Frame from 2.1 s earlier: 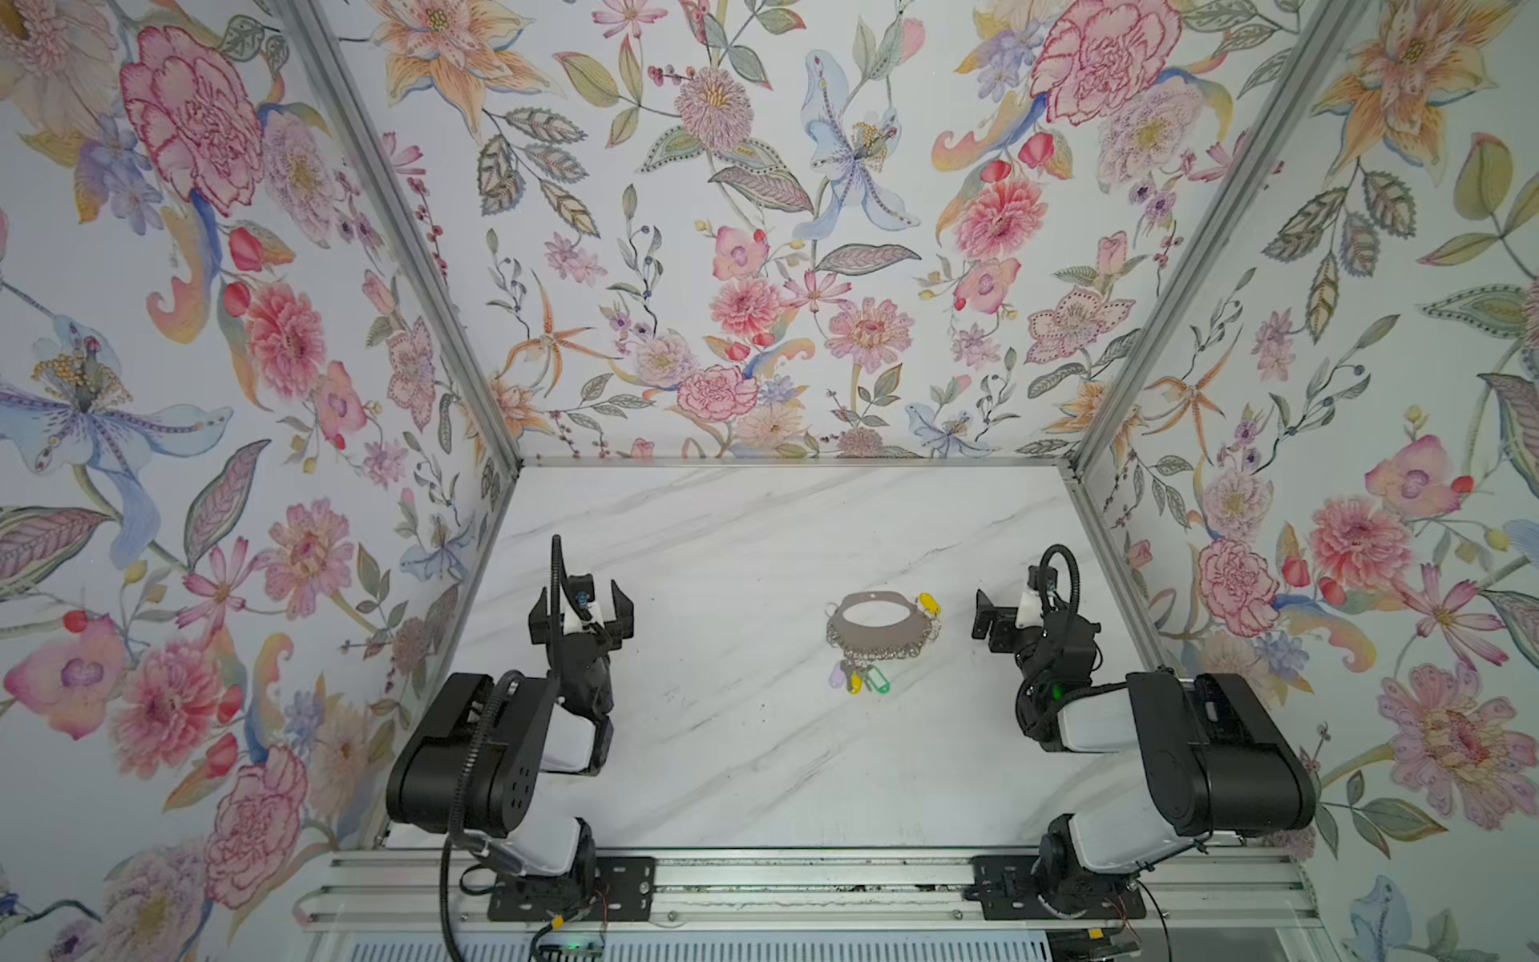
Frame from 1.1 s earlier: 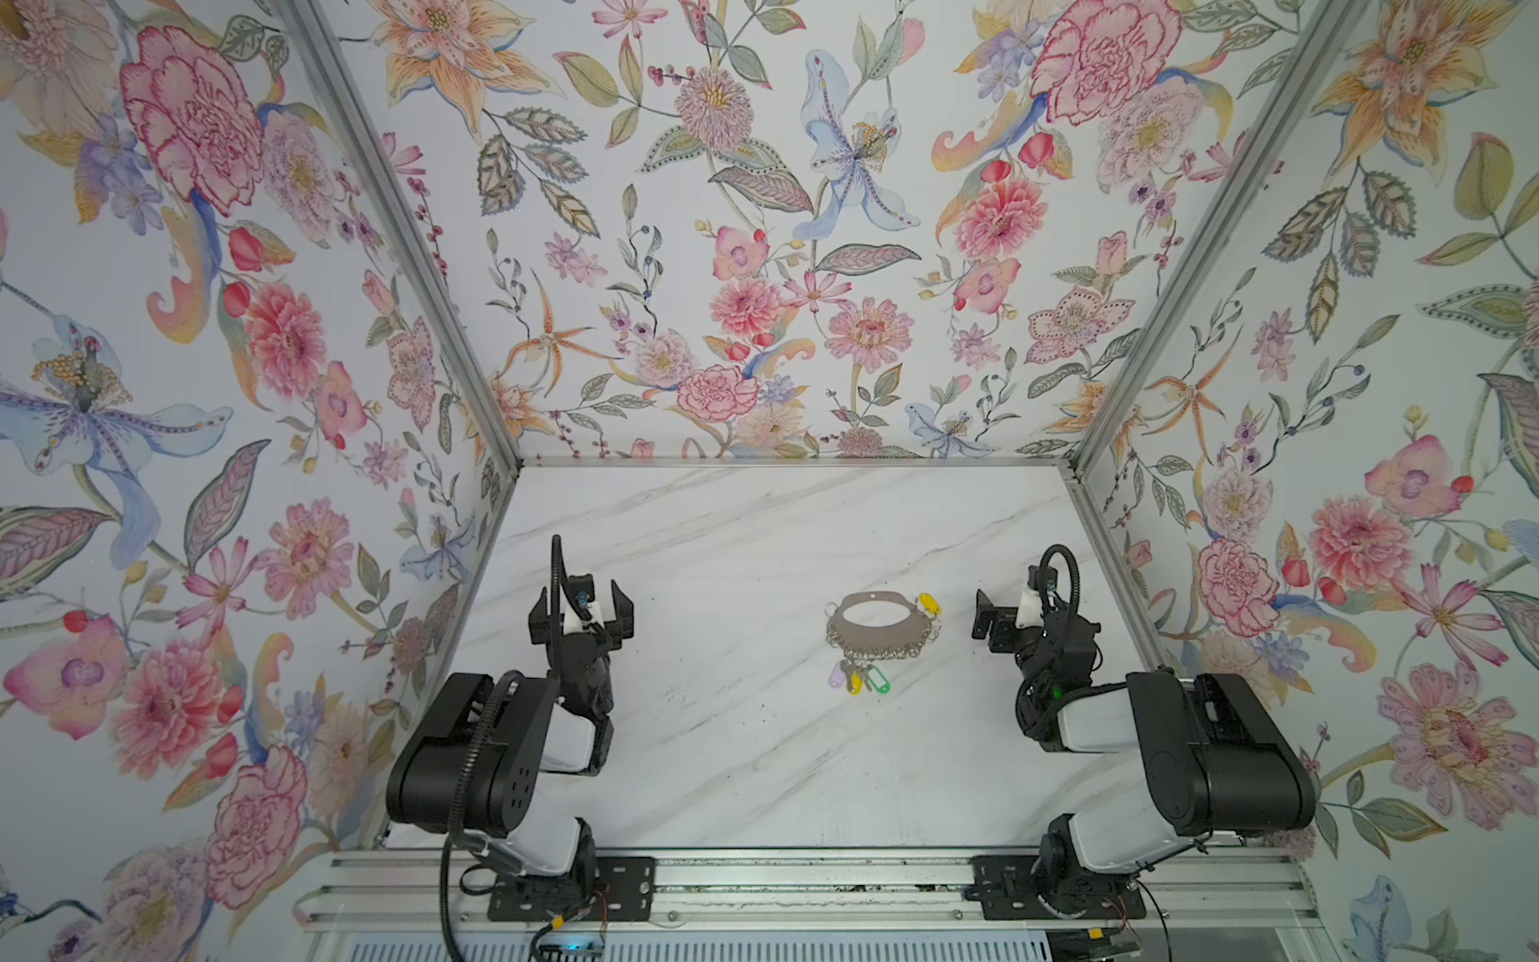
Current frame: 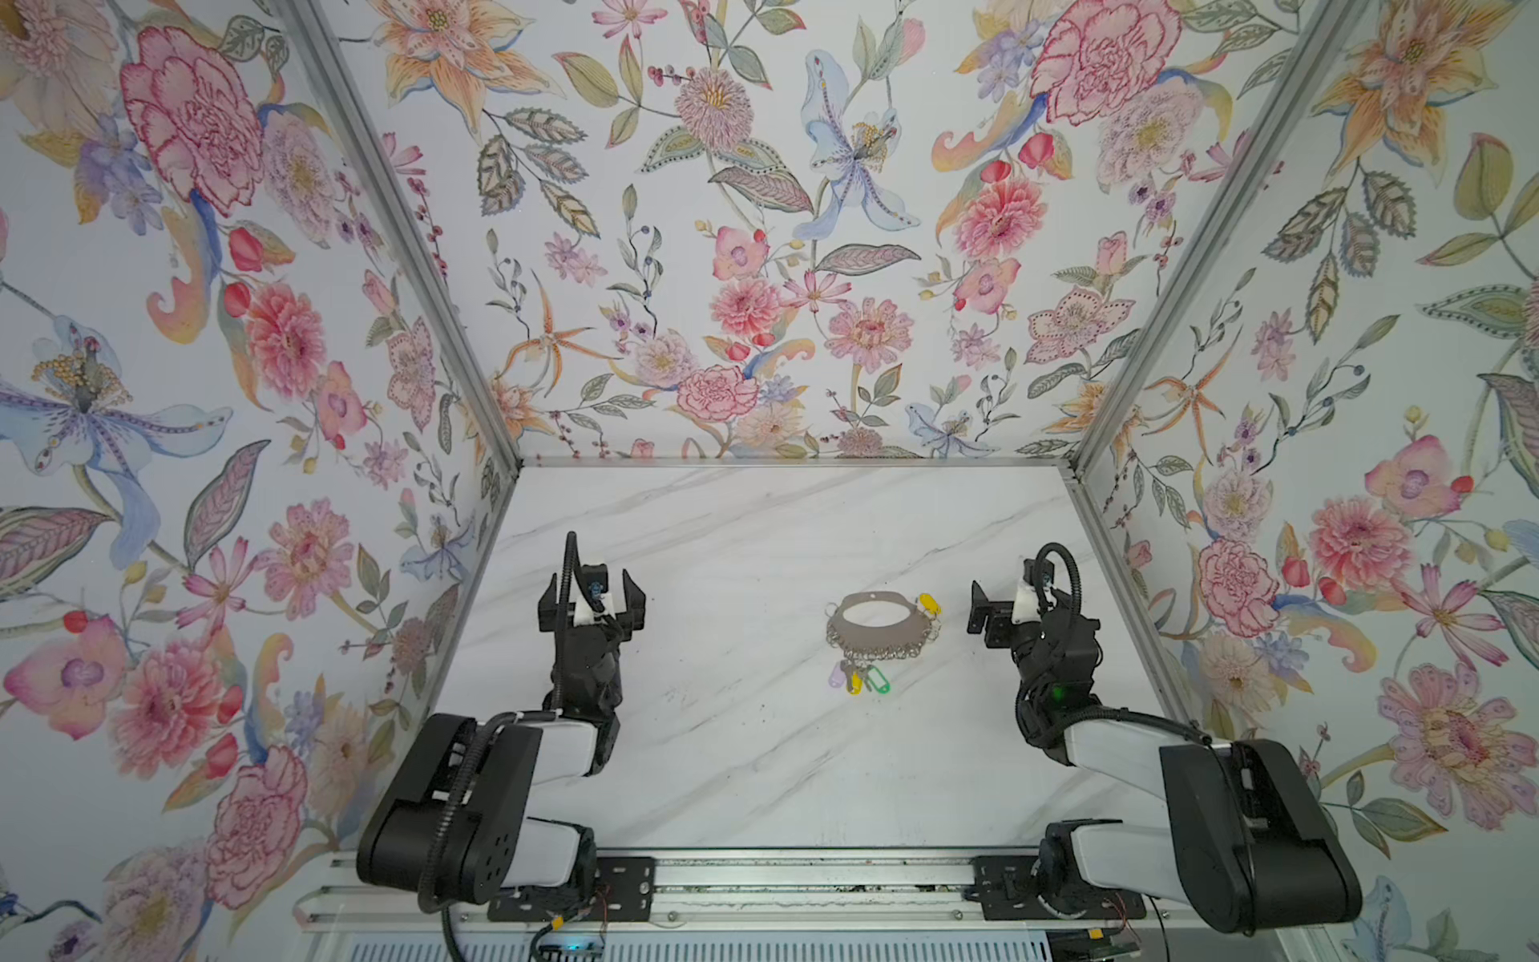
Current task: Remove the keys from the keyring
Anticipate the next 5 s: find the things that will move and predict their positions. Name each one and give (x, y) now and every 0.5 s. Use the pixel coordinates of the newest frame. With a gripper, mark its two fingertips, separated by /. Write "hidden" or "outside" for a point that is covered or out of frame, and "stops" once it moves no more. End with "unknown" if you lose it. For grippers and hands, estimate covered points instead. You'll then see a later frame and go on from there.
metal keyring plate with tagged keys: (880, 633) (867, 632) (850, 631) (827, 635) (798, 646) stops
robot's left gripper: (559, 577)/(624, 573) (564, 571)/(630, 564) (609, 594)/(668, 594) (621, 603)/(678, 604) (652, 611)/(704, 615) (665, 595)/(716, 603) stops
robot's right gripper: (978, 583)/(1039, 581) (955, 578)/(1005, 590) (896, 608)/(942, 623) (796, 602)/(839, 602) (834, 605)/(865, 598) (811, 694)/(830, 688) (803, 684)/(816, 679) (815, 676)/(828, 672) (810, 692)/(824, 687) (822, 703)/(834, 700) (808, 679)/(818, 676)

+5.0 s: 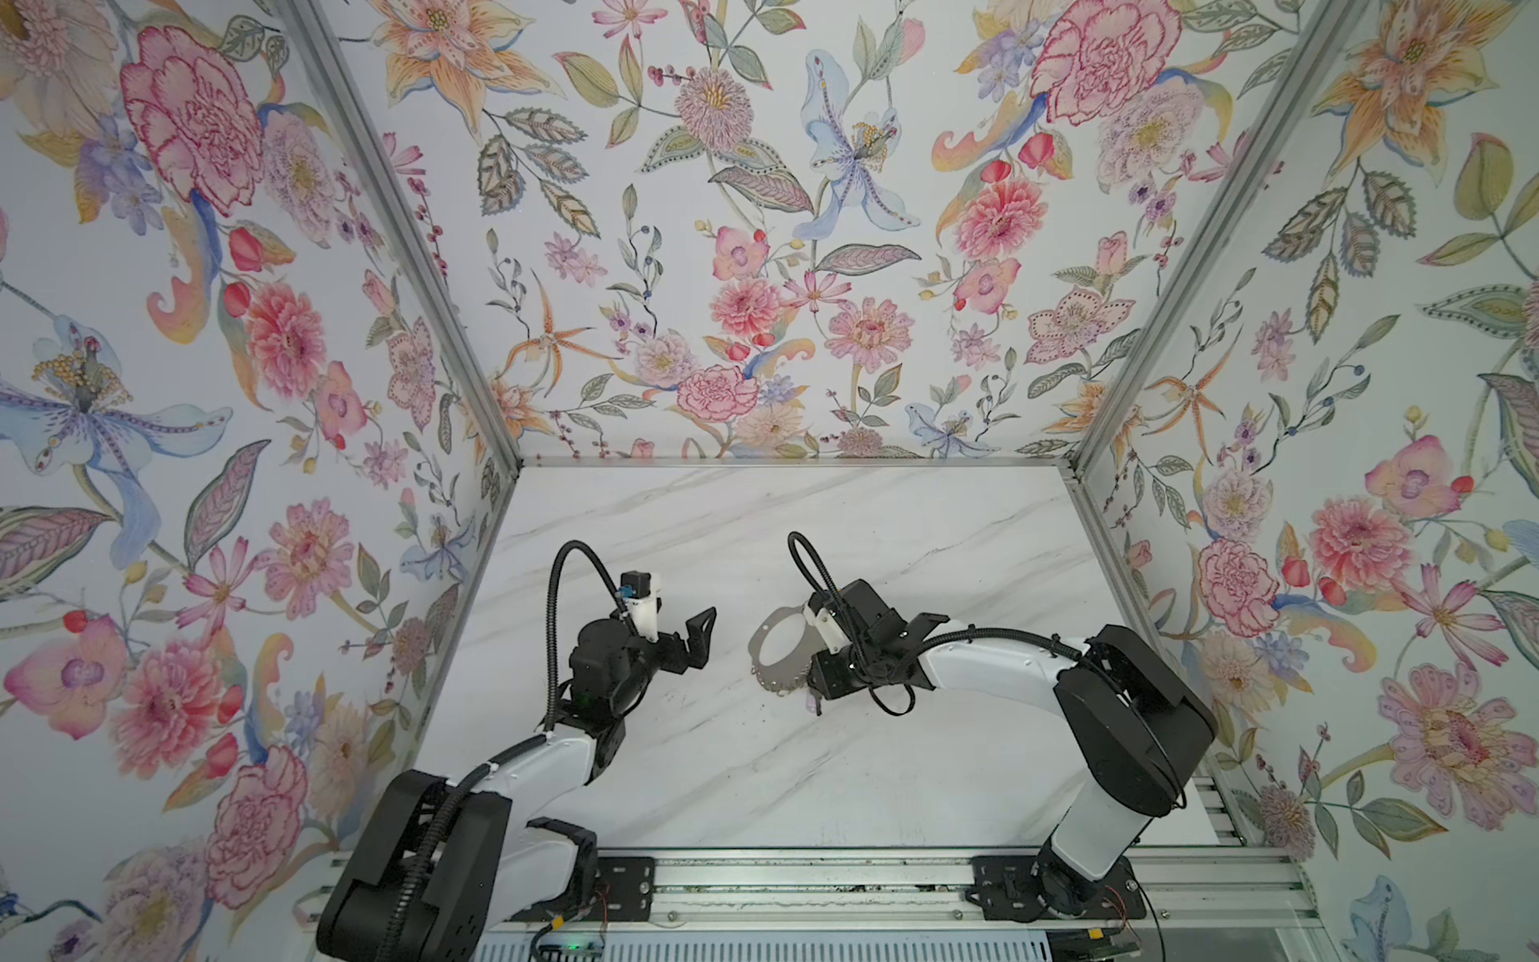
metal keyring plate with tagged keys: (796, 647) (796, 647) (796, 647) (796, 647) (796, 647) (797, 647) (802, 645) (817, 645) (829, 642) (840, 640) (846, 637)
robot's left gripper: (664, 603)/(715, 612) (664, 604)/(715, 613) (664, 605)/(716, 614) (664, 605)/(716, 614) (664, 605)/(716, 614) (665, 605)/(715, 614) (670, 607)/(717, 616) (708, 612)/(750, 629) (757, 606)/(791, 627) (814, 623)/(835, 641) (853, 637)/(868, 664)
robot's right gripper: (806, 678)/(817, 674) (801, 675)/(810, 672) (800, 672)/(805, 671) (800, 674)/(806, 672) (803, 680)/(810, 678) (812, 681)/(813, 681) (819, 665)/(819, 665) (849, 670)/(849, 670) (860, 680)/(860, 680) (877, 657)/(878, 656) (877, 639)/(878, 639)

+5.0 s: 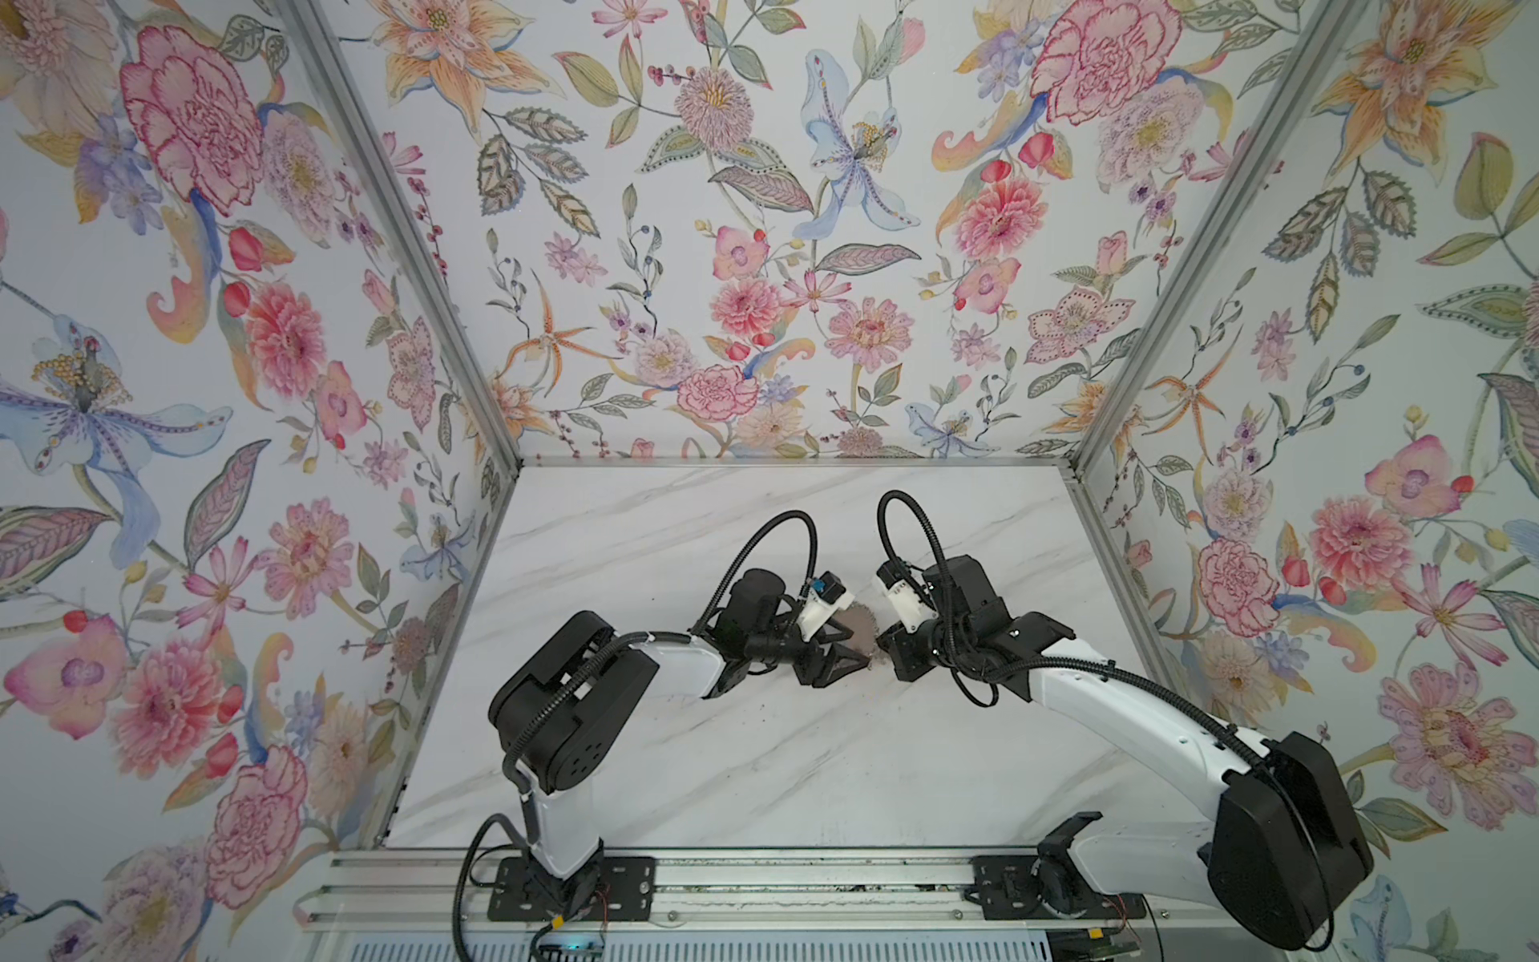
robot's left gripper: (852, 636)/(868, 663) (861, 615)/(873, 645) (862, 613)/(866, 637) (876, 621)/(874, 640) (881, 642)/(880, 646) (870, 635)/(870, 636) (868, 628)/(868, 629) (849, 642)/(849, 643) (834, 628)/(845, 647) (853, 615)/(861, 644) (869, 621)/(876, 651)
robot's right gripper: (878, 640)/(878, 640) (875, 644)/(876, 644) (878, 644)/(878, 644) (876, 637)/(876, 637) (878, 636)/(878, 635) (881, 633)/(881, 633) (881, 629)/(881, 629) (880, 626)/(880, 626) (868, 633)/(868, 633) (878, 633)/(878, 633) (913, 634)/(913, 634)

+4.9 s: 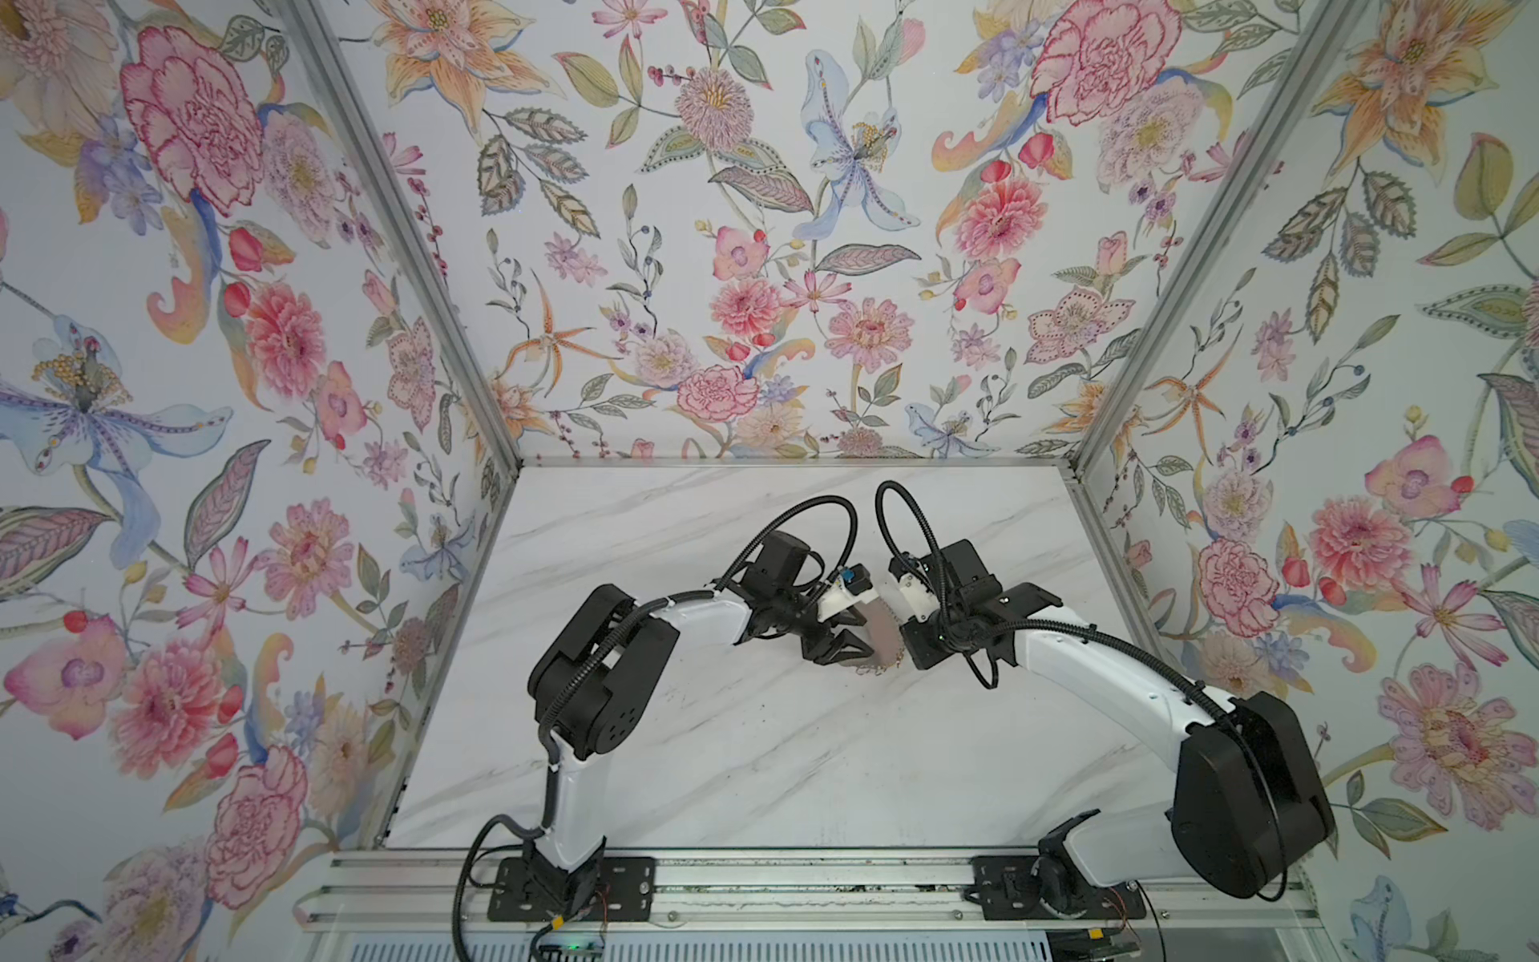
robot's left gripper: (866, 624)/(872, 654) (895, 608)/(896, 639) (908, 607)/(907, 633) (911, 610)/(910, 632) (914, 601)/(913, 622) (919, 586)/(917, 610) (912, 603)/(908, 624) (908, 612)/(903, 631) (912, 624)/(907, 642) stops

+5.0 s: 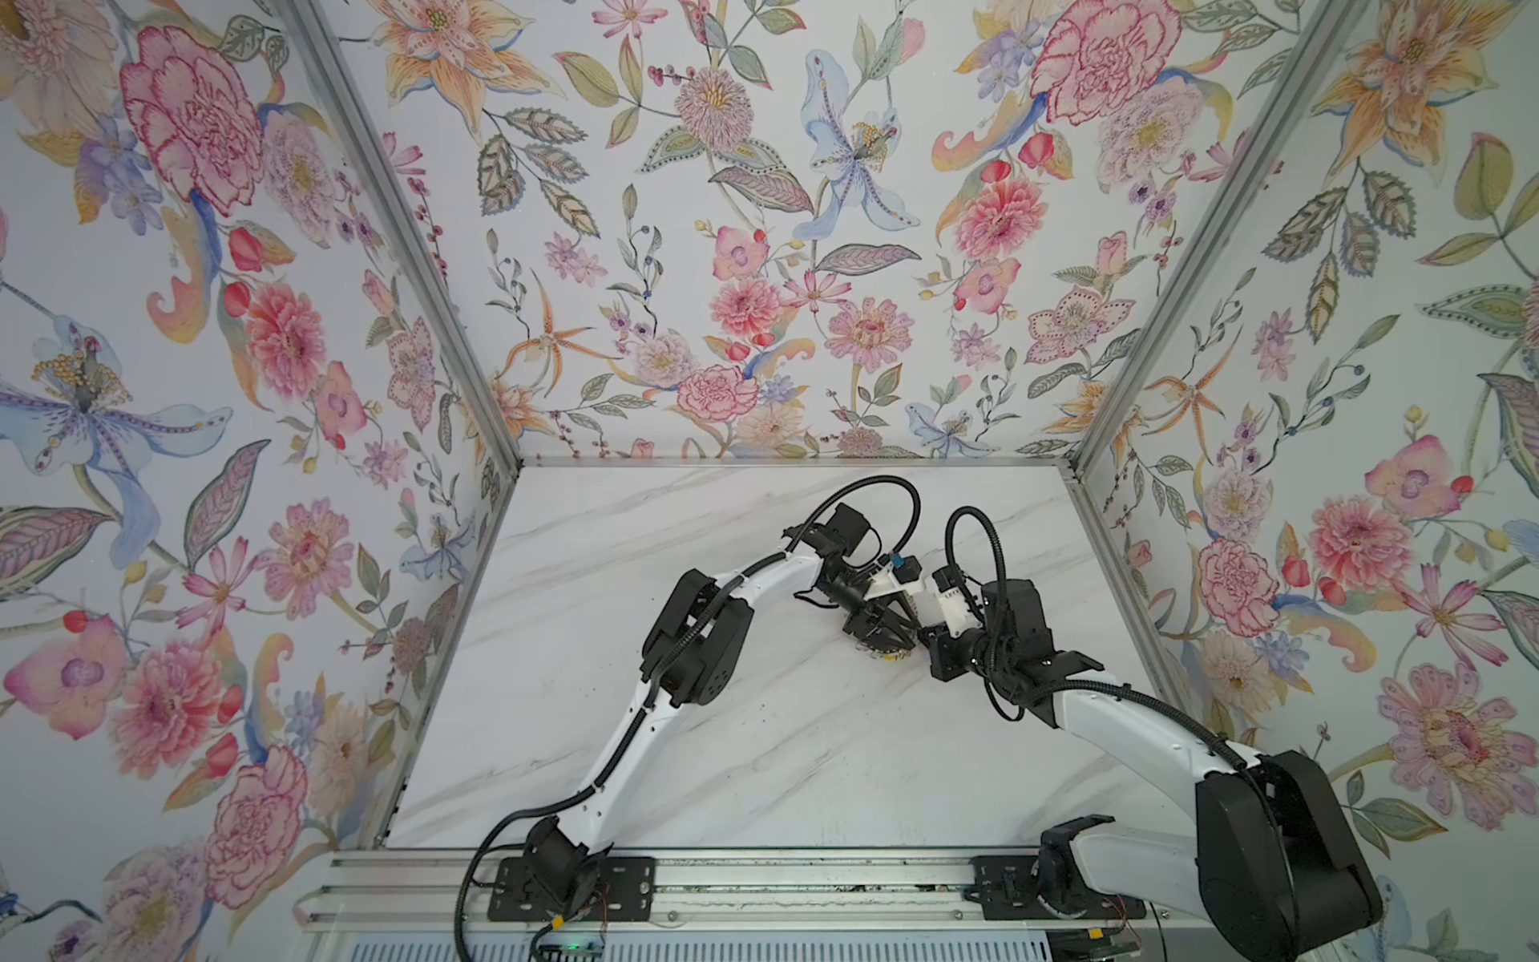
robot's left gripper: (917, 627)/(911, 645) (905, 618)/(901, 637) (904, 617)/(900, 637) (909, 602)/(906, 625) (918, 610)/(913, 629) (914, 624)/(909, 641) (916, 631)/(913, 642) (914, 633)/(913, 635) (913, 631)/(912, 632) (909, 592)/(909, 593) (900, 560)/(900, 561)
robot's right gripper: (919, 630)/(919, 630) (919, 632)/(919, 632) (919, 631)/(919, 631) (918, 629)/(918, 629) (918, 629)/(918, 629) (918, 630)/(918, 630) (916, 629)/(916, 629) (918, 632)/(918, 632) (920, 631)/(920, 631) (923, 607)/(923, 607) (911, 578)/(911, 578)

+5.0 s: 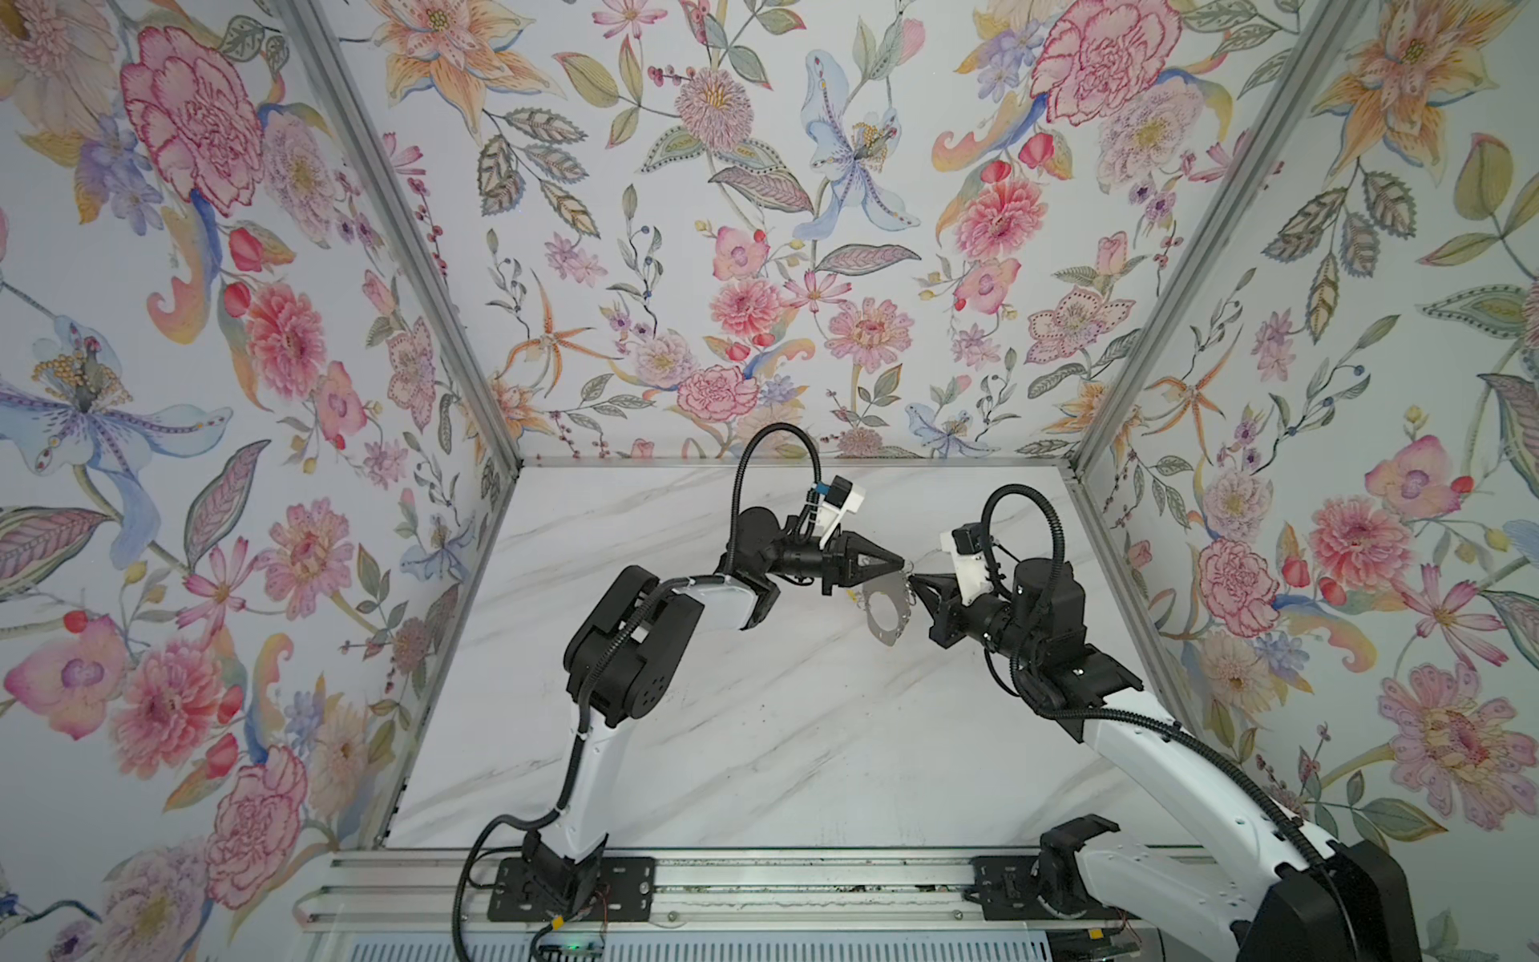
metal keyring plate with tagged keys: (887, 606) (875, 598) (882, 608) (880, 612) (878, 616) (879, 623) (875, 622) (871, 615) (870, 608) (869, 608) (858, 618)
robot's left gripper: (900, 560)/(900, 561) (897, 550)/(897, 551) (896, 557)/(896, 558) (889, 562)/(889, 562) (886, 568)/(886, 569) (884, 575)/(884, 576) (883, 576)/(883, 577) (880, 564)/(880, 564) (877, 559)/(877, 560) (875, 557)/(875, 558) (858, 575)/(858, 576)

